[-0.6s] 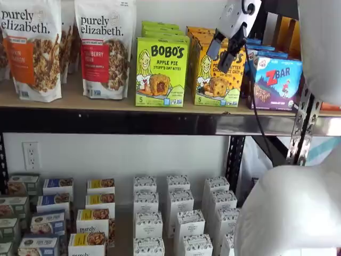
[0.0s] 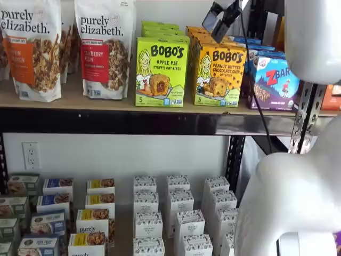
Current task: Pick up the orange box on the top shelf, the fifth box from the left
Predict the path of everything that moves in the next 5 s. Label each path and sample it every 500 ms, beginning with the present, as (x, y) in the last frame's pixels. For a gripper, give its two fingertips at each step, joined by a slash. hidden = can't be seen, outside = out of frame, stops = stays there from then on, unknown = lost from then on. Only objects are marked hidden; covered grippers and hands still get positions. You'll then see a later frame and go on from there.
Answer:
robot gripper: (206, 29)/(216, 42) (206, 29)/(214, 44) (206, 29)/(211, 47) (207, 31)/(211, 51) (210, 36)/(215, 57) (213, 41)/(219, 62) (214, 45)/(220, 67) (214, 49)/(220, 72) (215, 54)/(219, 75) (215, 59)/(218, 76) (215, 64)/(218, 76)

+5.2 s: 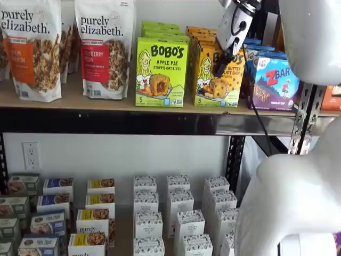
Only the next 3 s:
orange Bobo's oat bites box: (218, 74) (218, 74) (218, 72) (219, 68) (221, 65) (224, 62) (227, 60)
robot gripper: (215, 67)/(217, 76) (215, 67)/(216, 75) (215, 64)/(216, 71) (217, 60)/(218, 66) (219, 56)/(220, 63) (223, 53)/(224, 59) (226, 51)/(228, 58)

